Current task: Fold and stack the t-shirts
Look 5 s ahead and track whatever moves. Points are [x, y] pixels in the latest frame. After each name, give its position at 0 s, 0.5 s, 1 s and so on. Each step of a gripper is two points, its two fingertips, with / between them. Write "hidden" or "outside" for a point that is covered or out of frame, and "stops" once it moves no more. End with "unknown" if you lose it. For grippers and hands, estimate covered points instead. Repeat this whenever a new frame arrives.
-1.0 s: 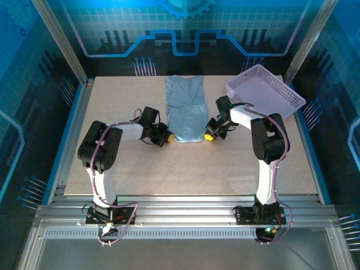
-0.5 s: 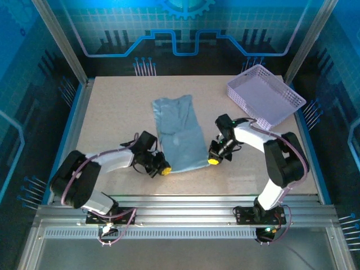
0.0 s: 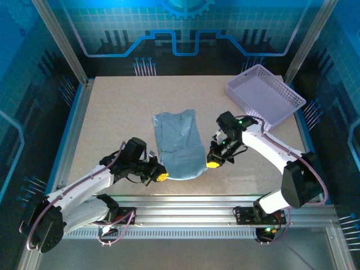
light blue printed t-shirt: [179, 145] [178, 135] [178, 129] [177, 128] [177, 127] [171, 129] [161, 124] [147, 117] [138, 111] [129, 103] [120, 95]
robot's left gripper: [168, 175]/[168, 175] [163, 139]/[163, 139] [157, 113]/[157, 113] [153, 116]/[157, 106] [176, 150]/[179, 139] [182, 148]/[183, 135] [176, 150]/[177, 137] [170, 138]/[169, 131] [135, 113]/[135, 108] [123, 108]/[124, 97] [132, 107]/[138, 91]
robot's right gripper: [208, 165]/[208, 166] [200, 127]/[200, 127] [192, 104]/[192, 104] [190, 103]/[199, 109] [193, 118]/[201, 122] [183, 124]/[189, 127] [176, 124]/[184, 129] [200, 121]/[207, 127] [207, 123]/[215, 129] [208, 125]/[217, 132] [221, 96]/[234, 107]

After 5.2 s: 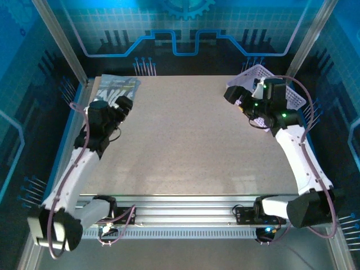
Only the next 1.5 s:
robot's left gripper: [117, 117]/[128, 101] [95, 147]/[116, 140] [100, 134]/[118, 128] [114, 130]/[133, 128]
robot's right gripper: [226, 94]/[239, 105] [237, 127]/[258, 130] [241, 127]/[260, 128] [234, 128]/[254, 126]

